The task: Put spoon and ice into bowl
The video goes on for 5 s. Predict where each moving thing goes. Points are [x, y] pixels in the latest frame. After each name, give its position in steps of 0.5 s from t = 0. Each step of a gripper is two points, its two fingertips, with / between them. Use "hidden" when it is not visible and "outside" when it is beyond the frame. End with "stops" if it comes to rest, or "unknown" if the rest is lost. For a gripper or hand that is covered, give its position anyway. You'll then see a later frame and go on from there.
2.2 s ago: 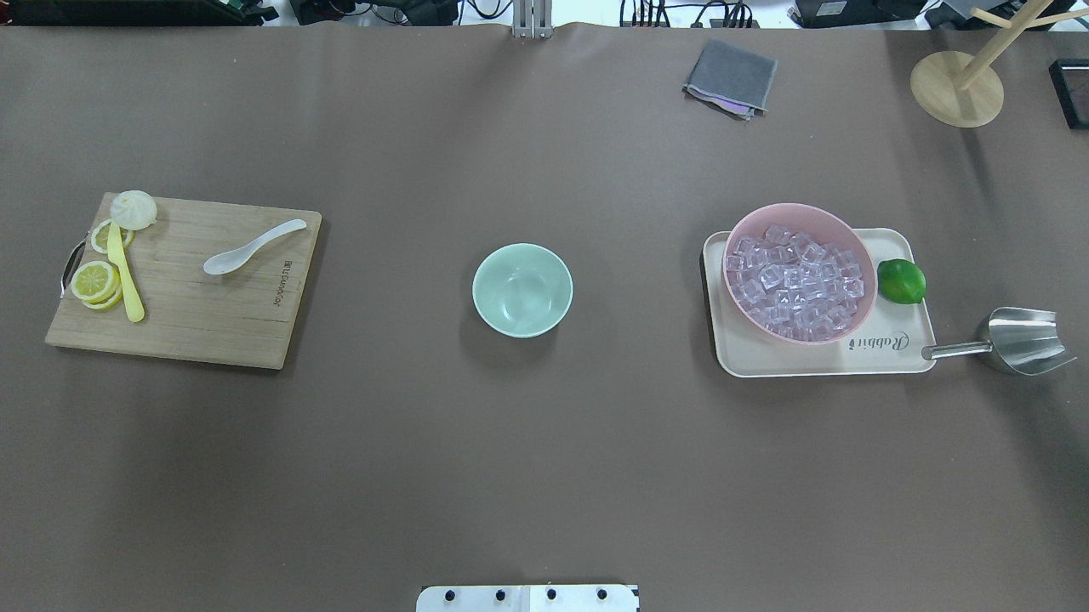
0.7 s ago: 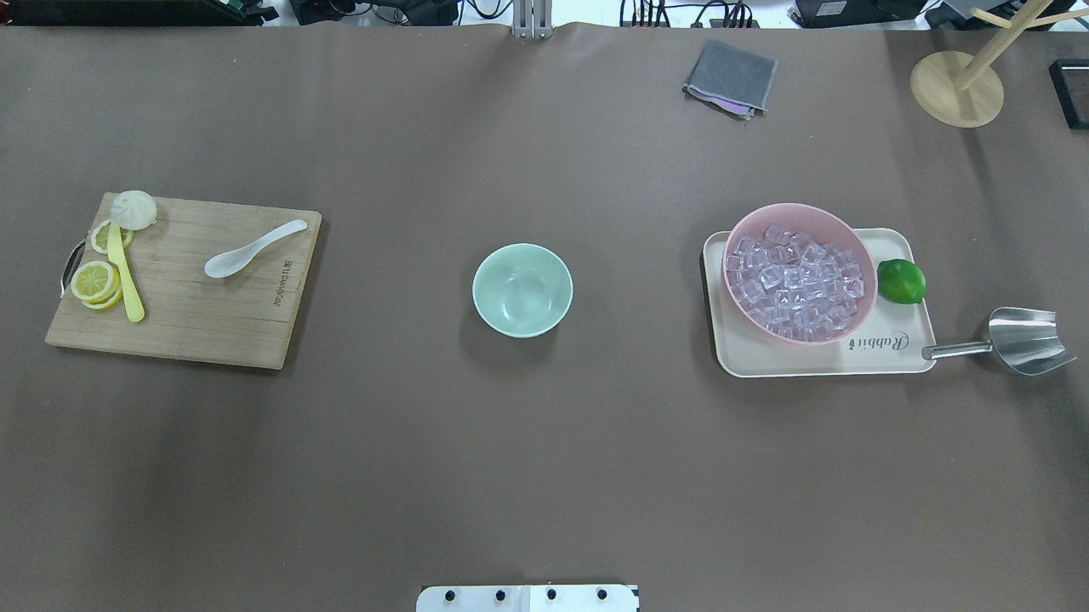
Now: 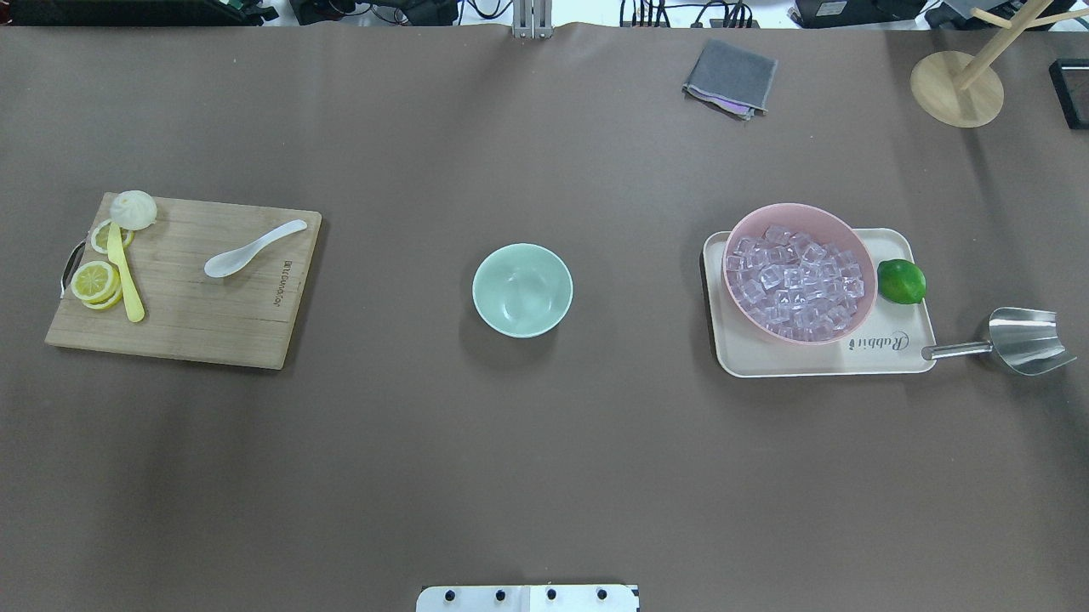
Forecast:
white ceramic spoon: [252, 248] [252, 248] [252, 248] [252, 248] [252, 248] [252, 248] [252, 248] [253, 251] [254, 256] [277, 253] [344, 241]
robot's left gripper: outside outside outside outside [110, 169]/[153, 200] [207, 200]/[236, 233] [242, 210]/[268, 243] [254, 226]/[273, 250] [265, 241]/[280, 260] [283, 247]/[285, 250] [360, 225]/[363, 226]
robot's right gripper: outside outside outside [950, 159]/[1014, 154] [840, 178]/[899, 168] [793, 204]/[850, 189] [783, 211]/[840, 195] [783, 213]/[840, 198] [784, 214]/[841, 199] [783, 214]/[840, 199] [773, 222]/[829, 206]

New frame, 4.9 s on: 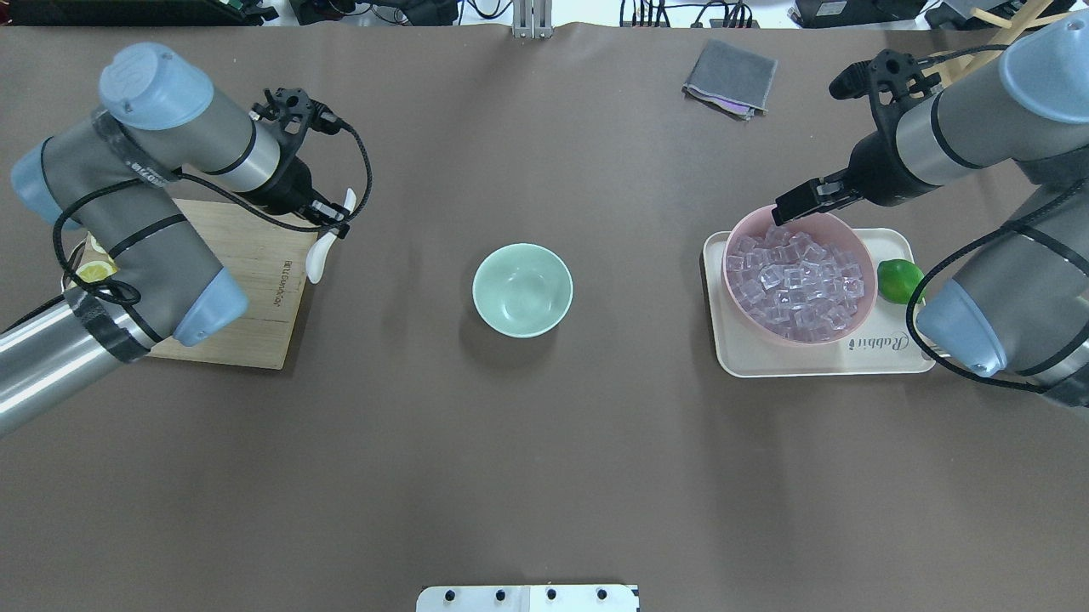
white ceramic spoon: [327, 240] [417, 244] [507, 248] [515, 255] [522, 262] [522, 274] stops
clear ice cube: [773, 279] [773, 279] [773, 279] [773, 279] [773, 279] [773, 279] [781, 280] [783, 273] [711, 249] [582, 243] [498, 273]
robot's left gripper: [341, 230]/[344, 232] [446, 225]/[450, 226] [514, 221]/[519, 222] [538, 222]/[542, 222] [539, 221]/[547, 222] [513, 212]/[570, 219] [508, 207]/[569, 214] [496, 189]/[557, 195] [364, 173]/[421, 179] [175, 187]/[224, 203] [103, 214]/[149, 231]
robot's right gripper: [777, 218]/[833, 202] [763, 240]/[816, 222] [760, 257]/[811, 239] [770, 278]/[817, 260] [772, 288]/[814, 272] [773, 289]/[810, 275] [779, 288]/[804, 278] [786, 279]/[799, 274] [734, 245]/[748, 242] [580, 254]/[595, 255] [519, 275]/[536, 276]

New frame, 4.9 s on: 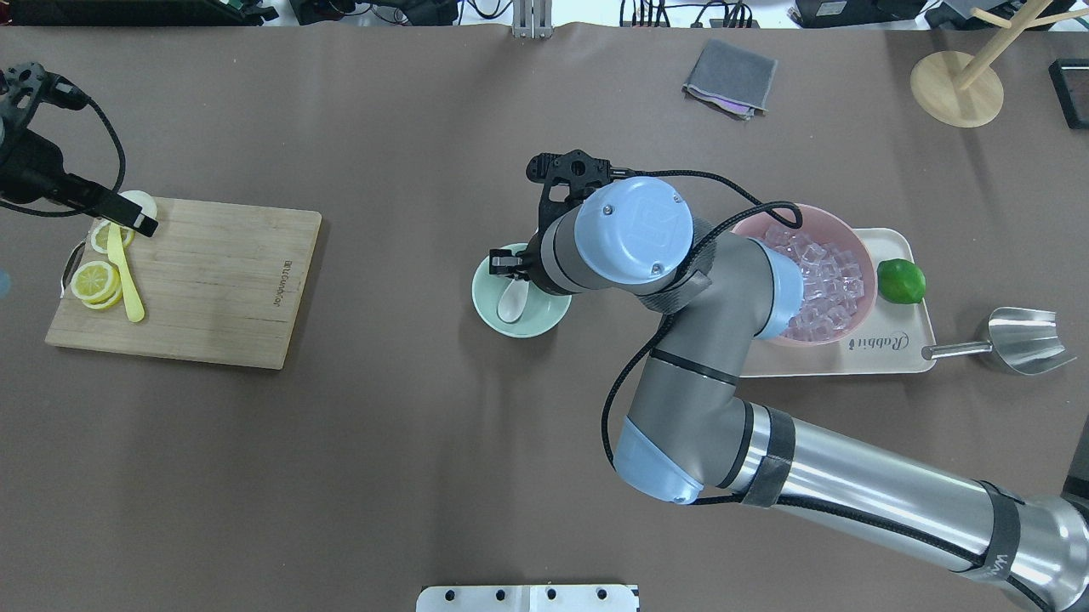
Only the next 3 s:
clear ice cube: [493, 264] [519, 314] stops
robot's left gripper: [107, 213]/[154, 230] [94, 218]/[142, 234] [24, 188]/[81, 199] outside outside outside outside
robot's right gripper: [522, 271]/[538, 272] [517, 281]/[567, 281] [703, 230]/[764, 221] [954, 177]/[1014, 160] [1078, 177]/outside outside outside

